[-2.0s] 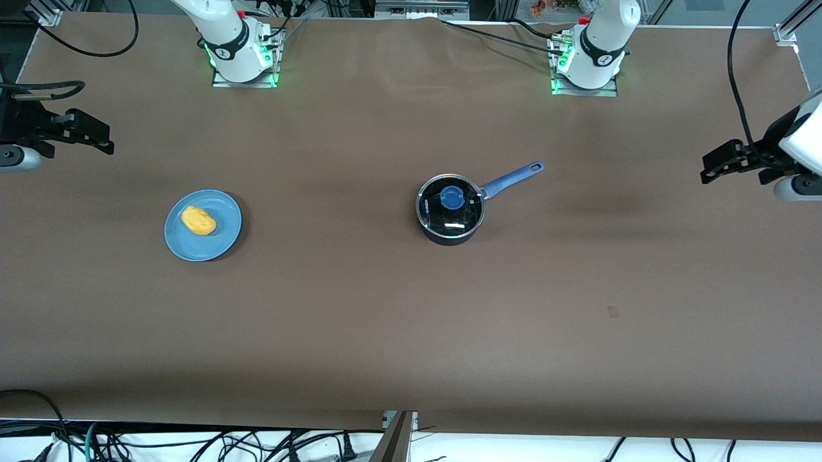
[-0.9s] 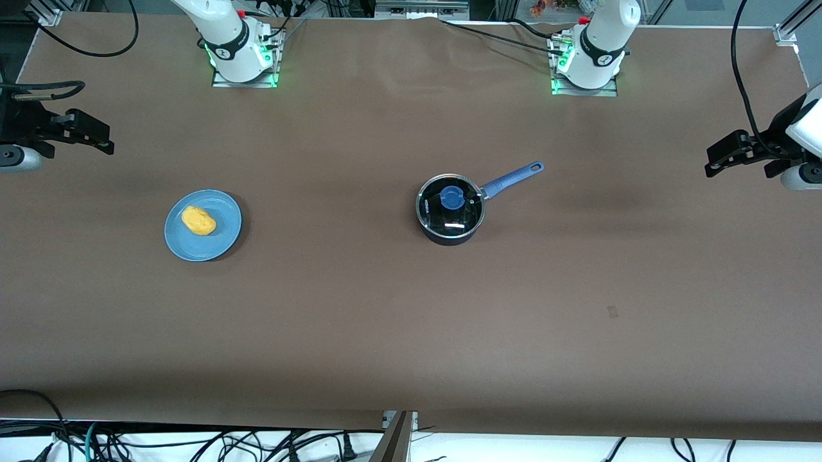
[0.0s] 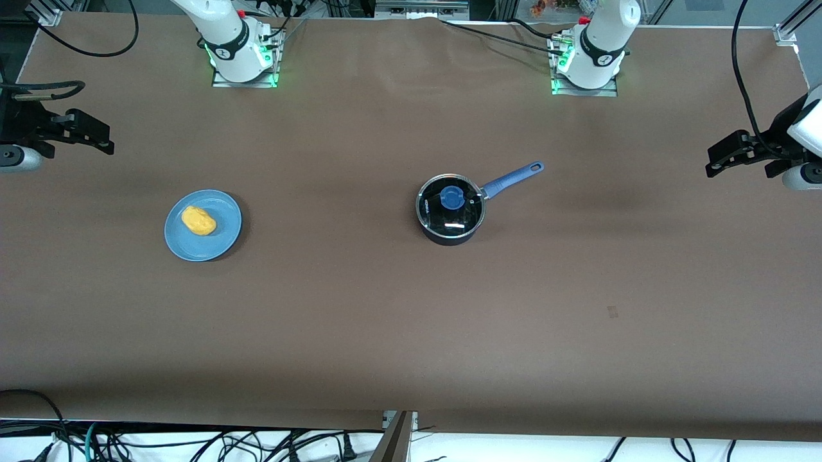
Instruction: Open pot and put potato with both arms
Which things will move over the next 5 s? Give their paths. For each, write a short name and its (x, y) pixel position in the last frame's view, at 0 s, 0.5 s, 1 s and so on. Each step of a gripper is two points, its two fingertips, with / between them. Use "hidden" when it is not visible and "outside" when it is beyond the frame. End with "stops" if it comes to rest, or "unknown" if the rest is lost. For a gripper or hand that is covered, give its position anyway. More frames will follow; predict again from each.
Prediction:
robot's left gripper: (709, 172)/(764, 172) (706, 172)/(761, 172) (700, 171)/(755, 172) (700, 171)/(754, 172) (700, 171)/(754, 172) (698, 172)/(752, 173) (690, 171)/(741, 173) (677, 163)/(732, 169) (629, 133)/(682, 141) (540, 129)/(590, 131) (487, 161)/(534, 159)
robot's right gripper: (56, 153)/(110, 149) (56, 153)/(110, 149) (56, 153)/(110, 149) (56, 153)/(110, 149) (56, 153)/(110, 149) (56, 153)/(110, 149) (57, 154)/(111, 151) (76, 180)/(127, 176) (92, 193)/(140, 190) (112, 206)/(157, 199) (150, 226)/(187, 211)

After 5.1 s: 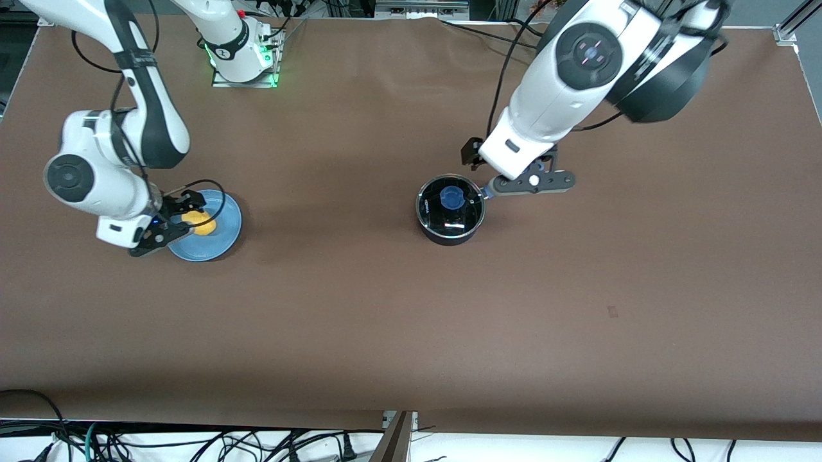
yellow potato: (198, 221) (198, 221) (198, 221) (198, 222) (199, 224) (197, 225) (192, 224) (210, 227) (233, 230) (262, 228) (302, 222)
glass lid with blue knob: (451, 205) (451, 205) (451, 205) (451, 205) (451, 205) (451, 205) (451, 205) (451, 205) (451, 205) (458, 205) (478, 205)
robot's left gripper: (474, 165)/(520, 162) (465, 179)/(507, 175) (454, 185)/(495, 183) (433, 199)/(469, 195) (436, 200)/(471, 197) (432, 199)/(466, 196) (438, 202)/(469, 201) (438, 202)/(468, 201) (439, 202)/(461, 201) (440, 201)/(461, 200) (456, 191)/(479, 191)
robot's right gripper: (164, 226)/(198, 210) (181, 232)/(209, 210) (174, 235)/(198, 211) (178, 236)/(201, 212) (186, 234)/(201, 218) (184, 230)/(201, 215) (177, 225)/(198, 213) (188, 230)/(212, 219) (217, 228)/(242, 219) (244, 226)/(269, 220) (284, 218)/(309, 216)

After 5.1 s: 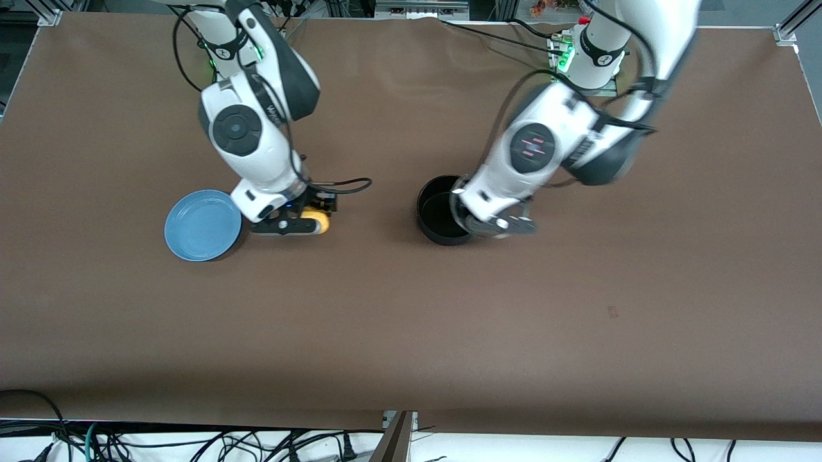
yellow potato: (313, 221) (385, 219) (436, 219) (448, 217) stops
glass lid with blue knob: (484, 205) (592, 229) (612, 249) (609, 259) (608, 264) stops
robot's left gripper: (479, 198)/(502, 200) (589, 222)/(612, 227) (611, 246)/(632, 252) (600, 258)/(620, 264) (603, 260)/(619, 265) (604, 259)/(637, 270) (613, 266)/(648, 277) (618, 262)/(659, 276) (656, 218)/(706, 232) (648, 193)/(701, 208) (664, 179)/(719, 186)
robot's right gripper: (304, 213)/(328, 214) (375, 212)/(398, 217) (432, 214)/(454, 218) (441, 212)/(462, 215) (438, 209)/(466, 213) (399, 200)/(438, 205) (248, 208)/(295, 205) (122, 190)/(174, 185) (75, 150)/(130, 149) (55, 141)/(111, 140) (56, 146)/(111, 142)

